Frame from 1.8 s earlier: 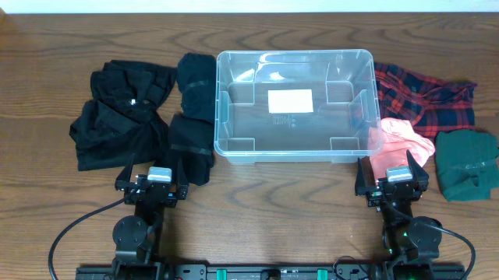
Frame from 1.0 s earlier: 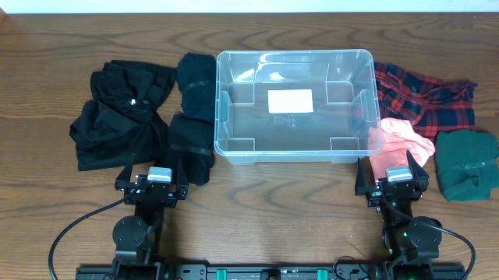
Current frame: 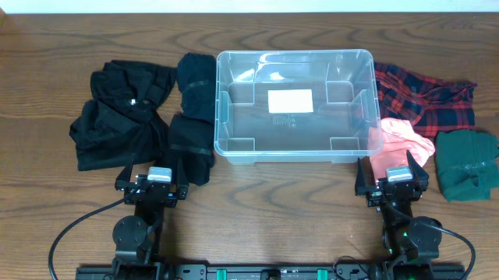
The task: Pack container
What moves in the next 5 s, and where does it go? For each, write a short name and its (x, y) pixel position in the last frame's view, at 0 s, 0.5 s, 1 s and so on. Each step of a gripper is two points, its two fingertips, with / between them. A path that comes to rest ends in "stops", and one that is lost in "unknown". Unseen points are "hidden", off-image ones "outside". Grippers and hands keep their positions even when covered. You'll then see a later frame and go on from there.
robot's left gripper: (134, 156)/(177, 160) (134, 156)/(177, 160) (134, 156)/(177, 160) (134, 155)/(177, 159) (116, 147)/(166, 147) (105, 116)/(159, 120) (94, 73)/(146, 89) (63, 97)/(104, 100) (40, 92)/(80, 91) (51, 94)/(87, 93) (74, 112)/(103, 108)

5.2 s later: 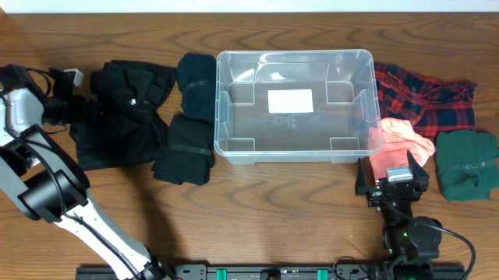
large black garment: (122, 117) (122, 117) (122, 117) (117, 112) (91, 91) (111, 65) (183, 63) (249, 76) (266, 81) (268, 85) (268, 95)
robot's left gripper: (81, 113)/(110, 110) (89, 116)/(112, 114) (100, 117)/(104, 116) (99, 114)/(100, 114) (67, 86)/(69, 85) (81, 52)/(83, 52) (161, 50)/(163, 50) (232, 69)/(234, 69) (244, 71)/(246, 70) (251, 78)/(253, 77) (249, 93)/(251, 93)

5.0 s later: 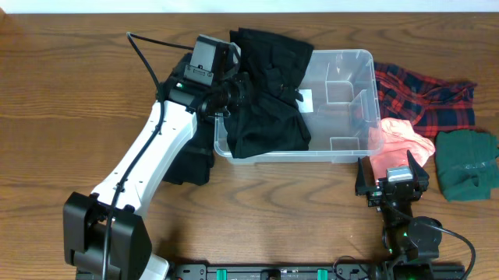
large black garment: (268, 95) (264, 99) (262, 104) (263, 107) (263, 107) (263, 107) (267, 109) stops
robot's left gripper: (249, 93)/(251, 93) (242, 101)/(244, 100) (236, 107)/(256, 103) (230, 97)/(249, 95) (254, 108)/(254, 108) (248, 122)/(248, 122) (247, 127)/(248, 127) (258, 85)/(258, 85) (253, 94)/(261, 95) (252, 77)/(260, 78) (175, 89)/(203, 90)

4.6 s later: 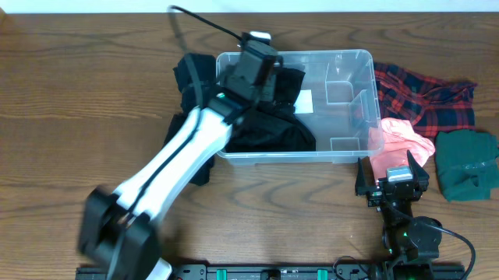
black taped cloth bundle: (186, 150) (186, 150) (186, 150) (186, 150) (186, 150) (187, 151) (187, 151) (178, 114) (239, 68) (315, 65) (324, 77)
robot's left gripper: (248, 68)/(257, 69) (154, 96)/(191, 96) (116, 111)/(157, 101) (141, 139)/(178, 134) (154, 152)/(189, 148) (165, 154)/(191, 149) (178, 151)/(180, 151) (164, 108)/(167, 107) (232, 59)/(235, 58) (307, 70)/(310, 69) (312, 75)/(315, 74)

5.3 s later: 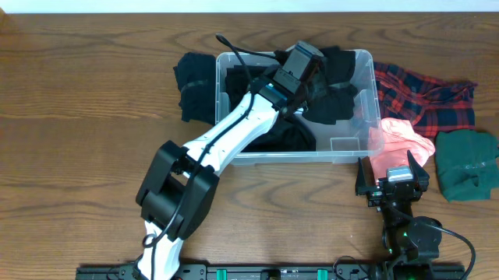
black taped cloth bundle: (329, 85) (329, 96) (327, 105) stops
robot's left gripper: (316, 86)/(318, 85) (317, 97)/(320, 96) (309, 101)/(333, 90) (306, 86)/(338, 80) (227, 63)/(263, 53) (155, 67)/(188, 47) (153, 75)/(185, 59) (165, 89)/(197, 77) (170, 99)/(201, 89) (175, 99)/(199, 91) (178, 99)/(199, 92)

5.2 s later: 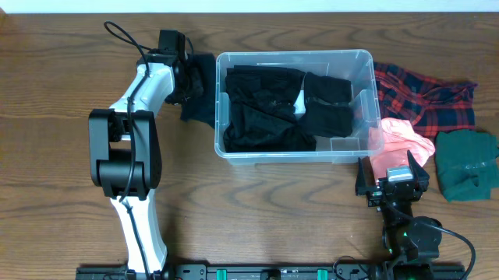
dark navy cloth bundle: (198, 89) (193, 99) (193, 72) (288, 96) (318, 126) (327, 124) (328, 127) (330, 131) (332, 132) (331, 137) (329, 142)
robot's left gripper: (185, 97)/(196, 94) (178, 102)/(179, 102) (180, 59)/(182, 59) (278, 97)/(279, 98) (307, 125)/(307, 127) (315, 120)/(315, 122) (316, 128)/(316, 130) (319, 136)/(319, 137) (321, 133)/(322, 135) (318, 134)/(320, 145) (307, 117)/(314, 151)

